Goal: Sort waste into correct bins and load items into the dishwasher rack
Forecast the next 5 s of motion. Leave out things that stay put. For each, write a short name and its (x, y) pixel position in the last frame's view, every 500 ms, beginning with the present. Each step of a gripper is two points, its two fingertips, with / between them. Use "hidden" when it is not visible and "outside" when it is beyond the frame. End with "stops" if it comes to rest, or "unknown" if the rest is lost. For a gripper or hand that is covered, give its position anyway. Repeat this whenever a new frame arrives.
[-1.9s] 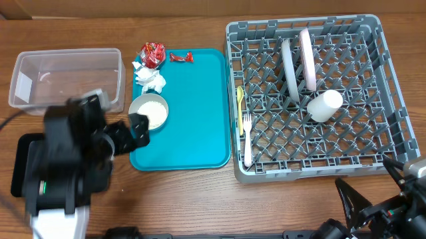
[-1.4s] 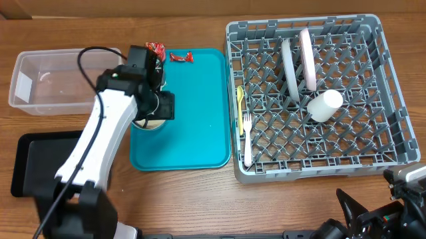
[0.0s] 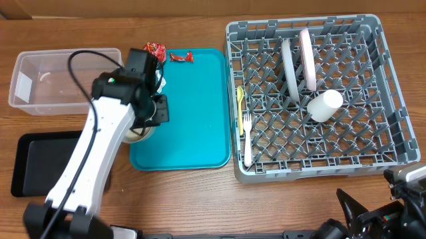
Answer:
white bowl: (137, 124) (97, 150) (81, 155) (81, 142) (80, 142) (82, 142) (84, 144) (82, 149) (82, 151) (83, 148) (87, 138)
white rice: (138, 127) (97, 157) (83, 174) (86, 170) stops
robot's left gripper: (155, 120)/(155, 120) (99, 133)/(99, 133) (88, 149)/(88, 149) (82, 138)/(82, 138) (83, 138)/(83, 138) (84, 139)/(84, 139) (85, 140)/(85, 140) (84, 145)/(84, 145) (81, 146)/(81, 146) (81, 146)/(81, 146) (87, 134)/(87, 134)

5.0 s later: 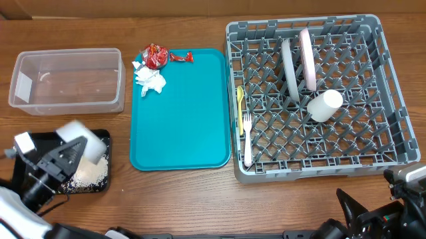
white bowl: (82, 141) (154, 102) (226, 62) (247, 63) (252, 61) (258, 64) (258, 69) (253, 69) (249, 72) (246, 77) (245, 78)
robot's left gripper: (85, 138)/(85, 138) (142, 70)/(142, 70) (237, 53)/(237, 53) (249, 63)/(249, 63) (256, 61)/(256, 61) (261, 62)/(261, 62) (262, 68)/(263, 68) (247, 66)/(249, 66) (239, 73)/(241, 72) (225, 57)/(225, 57) (182, 72)/(191, 68)

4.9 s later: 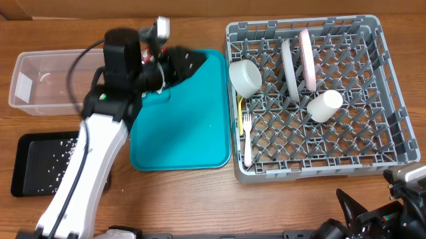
crumpled white napkin: hidden hidden hidden hidden (136, 77) (120, 78) (104, 79) stops
red and silver foil wrapper: (154, 56) (154, 56) (153, 57) (148, 59) (148, 63) (152, 71) (156, 79) (157, 81) (158, 76) (107, 84) (103, 87)
robot's left gripper: (199, 60)/(205, 55) (131, 102)/(164, 94) (142, 82)/(173, 83) (147, 89)/(169, 91) (156, 97)/(156, 97) (103, 71)/(103, 71) (132, 66)/(157, 66) (139, 66)/(160, 67) (154, 80)/(154, 80) (94, 70)/(98, 69) (143, 34)/(166, 35)

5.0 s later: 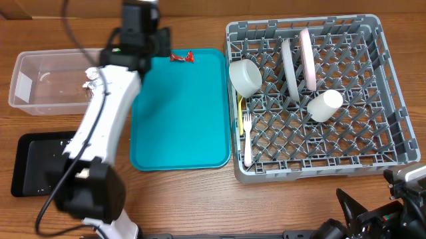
small red candy wrapper: (181, 58) hidden hidden hidden hidden hidden hidden (109, 98) stops
robot's left gripper: (143, 34)/(166, 35) (175, 46)/(192, 49) (181, 57)/(192, 60) (184, 61)/(189, 63) (186, 62)/(186, 62) (182, 60)/(182, 60) (153, 66)/(153, 66) (95, 82)/(113, 78) (95, 72)/(119, 67) (51, 122)/(104, 112) (53, 120)/(106, 110)

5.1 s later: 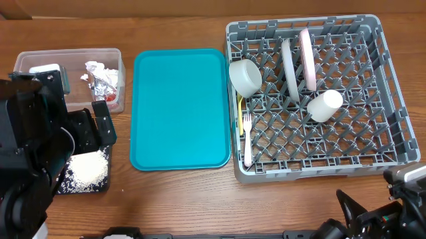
robot's left gripper: (53, 119)/(106, 109) (58, 114)/(110, 104) (64, 108)/(114, 99) (67, 105)/(116, 96) (67, 105)/(116, 96) (56, 81)/(110, 75) (70, 134)/(119, 131) (109, 137)/(147, 138) (113, 140)/(150, 142) stops
robot's right gripper: (338, 192)/(384, 173) (349, 131)/(403, 129) (302, 144)/(339, 138) (300, 136)/(337, 128) (297, 138)/(333, 131) stops

